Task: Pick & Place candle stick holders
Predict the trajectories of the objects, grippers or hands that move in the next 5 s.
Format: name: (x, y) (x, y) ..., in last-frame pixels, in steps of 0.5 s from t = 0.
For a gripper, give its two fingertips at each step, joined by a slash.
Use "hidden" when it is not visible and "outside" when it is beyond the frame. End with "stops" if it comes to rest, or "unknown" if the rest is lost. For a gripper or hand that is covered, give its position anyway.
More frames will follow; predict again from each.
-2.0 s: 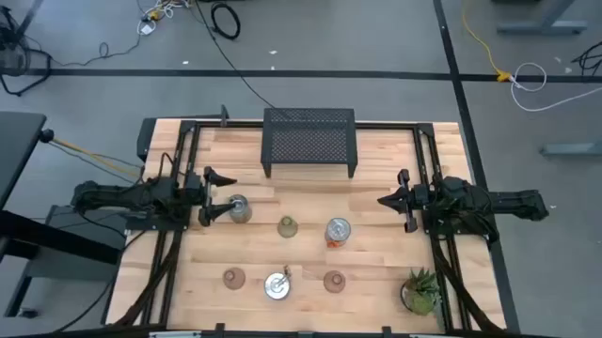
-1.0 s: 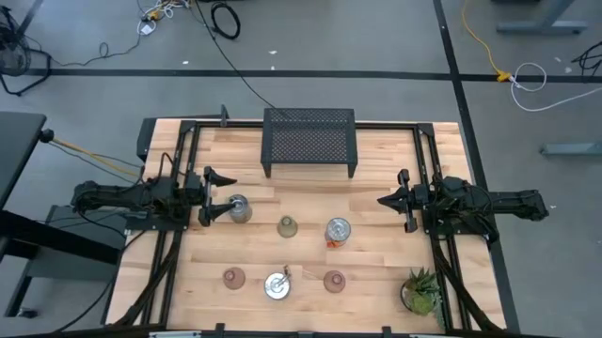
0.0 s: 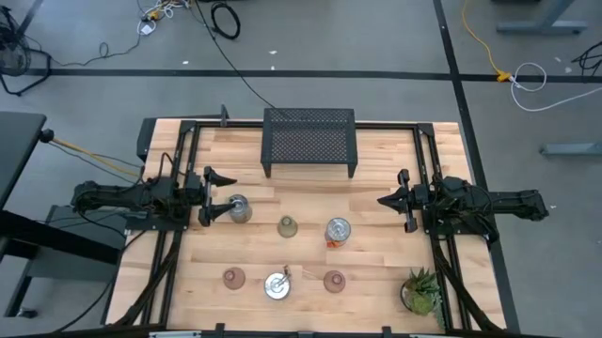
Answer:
robot's right gripper: (377, 201)/(377, 201) (377, 194)/(377, 194) (379, 192)/(379, 192) (375, 199)/(375, 199) (373, 220)/(372, 219) (370, 229)/(369, 222) (368, 239)/(366, 222) (363, 240)/(362, 222) (363, 243)/(360, 224) (363, 243)/(360, 223) (359, 234)/(360, 213)

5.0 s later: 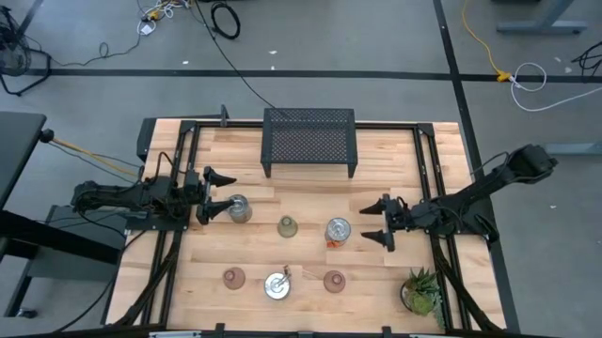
orange glass candle holder with silver top: (337, 233) (337, 233) (336, 232) (336, 232) (336, 232) (335, 231) (333, 228) (337, 220) (339, 175) (338, 139) (332, 125)
robot's right gripper: (359, 234)/(360, 213) (350, 238)/(352, 215) (345, 243)/(346, 219) (346, 244)/(346, 220) (342, 241)/(344, 218) (331, 242)/(333, 220) (330, 238)/(332, 220) (331, 232)/(333, 212) (333, 186)/(343, 167) (333, 149)/(344, 134) (321, 134)/(332, 121)

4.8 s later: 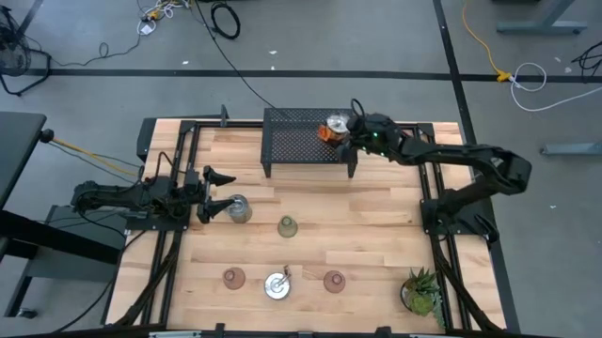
orange glass candle holder with silver top: (334, 129) (328, 119) (331, 114) (333, 110) (331, 110) (331, 110) (331, 112) stops
robot's right gripper: (327, 139)/(338, 126) (325, 130)/(337, 117) (329, 123)/(341, 112) (327, 121)/(340, 111) (326, 123)/(340, 112) (325, 122)/(339, 109) (324, 120)/(339, 107) (324, 118)/(339, 104) (327, 110)/(343, 96) (330, 124)/(342, 105) (341, 207)/(340, 180)

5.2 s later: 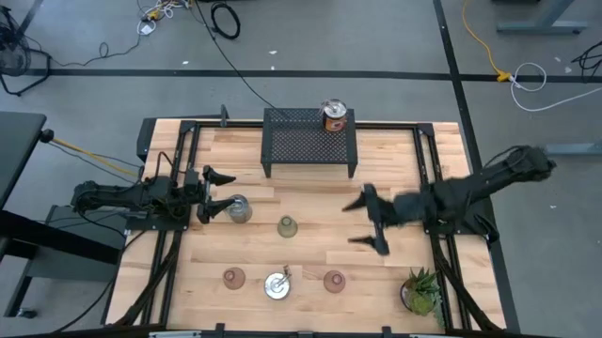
pink glass candle holder: (334, 281) (334, 281) (334, 281) (334, 281) (334, 281) (334, 282) (334, 275) (339, 230) (341, 179) (336, 156) (335, 142)
robot's right gripper: (348, 239)/(344, 211) (351, 269)/(348, 243) (344, 287)/(340, 261) (343, 291)/(339, 265) (338, 296)/(333, 269) (335, 288)/(333, 279) (331, 284)/(330, 277) (338, 234)/(338, 226) (342, 169)/(345, 162) (334, 144)/(337, 138) (334, 136)/(337, 131)

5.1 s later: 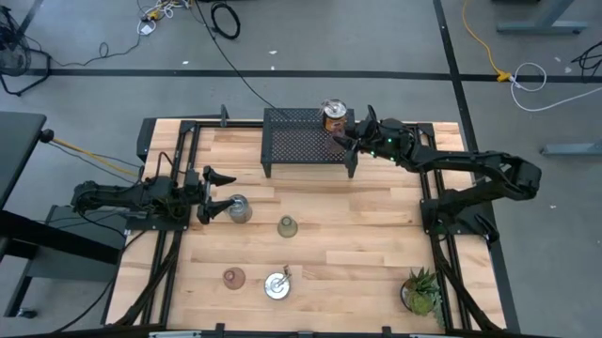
robot's left gripper: (236, 180)/(235, 201) (236, 180)/(235, 201) (236, 180)/(235, 201) (236, 180)/(235, 201) (236, 179)/(235, 201) (233, 171)/(234, 189) (232, 168)/(234, 185) (234, 174)/(233, 192) (230, 184)/(231, 200) (230, 191)/(233, 206) (231, 196)/(237, 213)
robot's right gripper: (334, 137)/(337, 132) (333, 137)/(341, 127) (333, 134)/(340, 126) (333, 134)/(340, 124) (332, 131)/(340, 118) (332, 130)/(340, 118) (332, 130)/(340, 118) (332, 127)/(340, 115) (331, 130)/(339, 117) (339, 132)/(345, 119) (344, 140)/(349, 126)

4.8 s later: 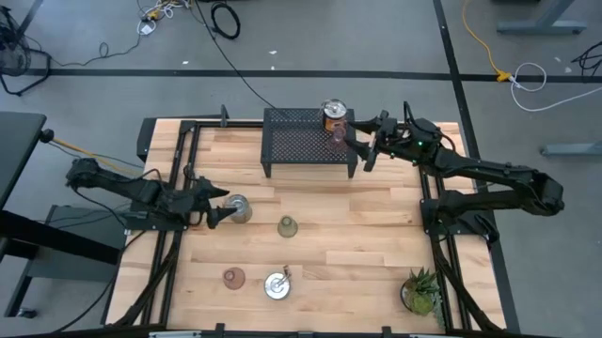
gray glass candle holder with silver top: (239, 209) (239, 210) (240, 210) (240, 210) (244, 212) (245, 209) (245, 208) (246, 207) (247, 207) (252, 201) (261, 189)
robot's left gripper: (230, 192)/(237, 209) (231, 200)/(237, 217) (229, 203)/(236, 220) (233, 206)/(240, 224) (240, 203)/(247, 222) (239, 202)/(247, 221) (240, 197)/(250, 216) (243, 195)/(252, 214) (246, 196)/(256, 216) (248, 199)/(256, 217) (259, 198)/(266, 219)

